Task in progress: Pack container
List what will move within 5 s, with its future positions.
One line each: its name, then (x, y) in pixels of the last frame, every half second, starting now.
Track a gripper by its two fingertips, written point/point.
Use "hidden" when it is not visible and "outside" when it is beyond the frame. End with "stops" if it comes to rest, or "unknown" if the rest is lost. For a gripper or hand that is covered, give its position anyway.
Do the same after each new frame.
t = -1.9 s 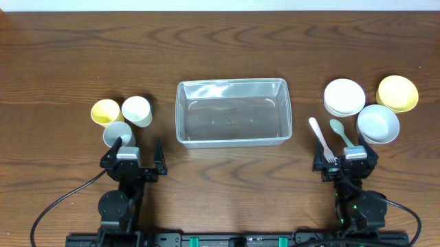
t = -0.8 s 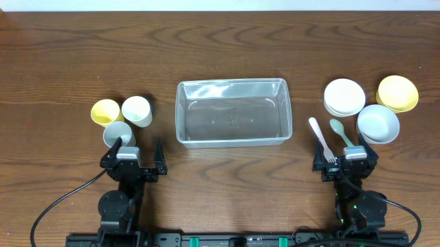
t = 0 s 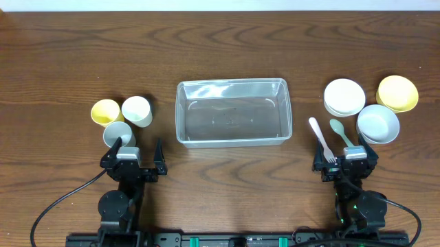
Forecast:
white cup: (137, 111) (137, 111) (137, 111) (137, 111) (137, 111) (137, 111) (138, 112) (138, 113) (152, 93) (186, 97) (193, 102)
robot's left gripper: (121, 139)/(158, 140) (119, 141)/(154, 137) (108, 126)/(149, 120) (112, 97)/(152, 92) (128, 104)/(162, 99) (139, 113)/(162, 110) (148, 112)/(153, 111) (150, 111)/(151, 111) (161, 86)/(161, 86) (202, 99)/(203, 99) (203, 103)/(203, 104)
robot's right gripper: (318, 139)/(357, 135) (313, 140)/(350, 137) (315, 126)/(354, 124) (309, 124)/(345, 123) (309, 126)/(345, 126) (310, 130)/(344, 130) (312, 131)/(342, 131) (312, 131)/(342, 131) (312, 132)/(342, 131) (312, 134)/(342, 134) (312, 135)/(342, 135)

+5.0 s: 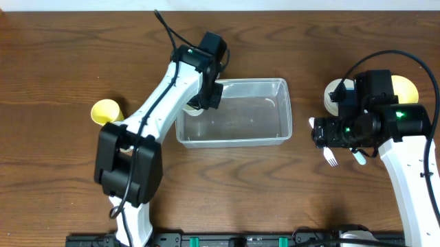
grey cup: (120, 137) (120, 137) (120, 137) (120, 137) (120, 137) (120, 138) (143, 133) (165, 127) (187, 122) (189, 126) (190, 128)
robot's left gripper: (203, 103)/(203, 104) (191, 107)/(207, 112) (120, 92)/(144, 91) (117, 130)/(137, 124) (123, 139)/(145, 132) (130, 140)/(141, 137) (135, 139)/(136, 139) (166, 108)/(166, 108) (198, 122)/(199, 123) (202, 127)/(202, 128) (195, 129)/(207, 132)

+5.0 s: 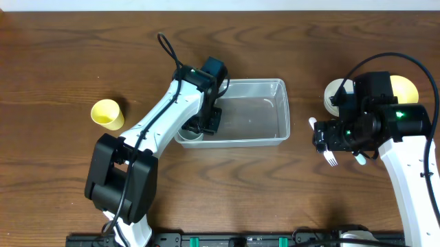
yellow cup: (108, 115) (108, 115) (108, 115) (108, 115) (109, 118) (127, 115) (162, 103) (184, 101) (207, 98) (220, 97) (218, 99)
robot's left gripper: (195, 129)/(207, 132) (150, 100)/(177, 103) (95, 102)/(119, 93) (111, 116)/(130, 109) (121, 116)/(123, 116) (128, 114)/(129, 114) (204, 93)/(205, 93) (221, 100)/(221, 101) (227, 102)/(228, 103) (227, 100)/(228, 100) (220, 103)/(231, 109)

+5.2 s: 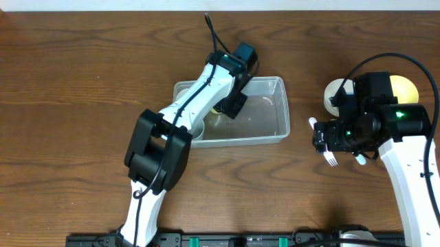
robot's left gripper: (216, 105)/(230, 114) (189, 76)/(213, 85) (115, 99)/(141, 95) (123, 127)/(147, 122) stops
robot's right gripper: (313, 141)/(347, 140) (313, 132)/(346, 132) (332, 70)/(372, 70) (315, 87)/(348, 84) (310, 102)/(340, 100) (317, 103)/(330, 102) (323, 102)/(323, 102) (324, 102)/(324, 102) (301, 62)/(301, 62) (249, 101)/(249, 101) (249, 115)/(249, 115)

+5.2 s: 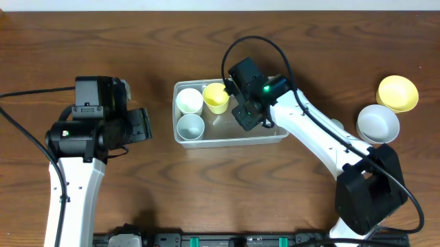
grey bowl: (378, 124) (378, 124) (378, 124) (378, 124) (378, 124) (374, 128) (373, 123) hidden hidden (251, 109) (250, 110)
robot's right gripper: (248, 114)/(248, 114) (241, 118)/(254, 108) (288, 74)/(317, 72) (356, 98)/(382, 109) (343, 116)/(365, 125) (351, 122)/(354, 123) (354, 122)/(354, 122) (315, 81)/(315, 81) (240, 113)/(240, 113) (237, 119)/(244, 113) (249, 108)/(262, 100)

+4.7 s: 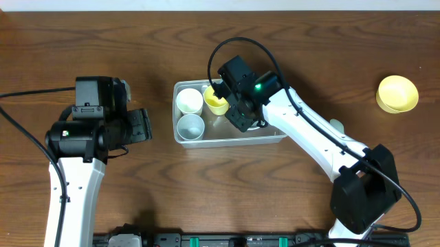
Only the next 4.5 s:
yellow bowl: (397, 94) (397, 94) (397, 94) (397, 96) (396, 100) (381, 92) (326, 43) hidden (252, 106) (250, 109)
robot's right gripper: (237, 120)/(247, 109) (292, 79)/(317, 76) (382, 69)/(408, 78) (374, 91)/(397, 99) (378, 102)/(383, 104) (374, 86)/(374, 86) (281, 64)/(281, 64) (241, 100)/(241, 100) (237, 109)/(245, 102) (245, 102)/(254, 97)

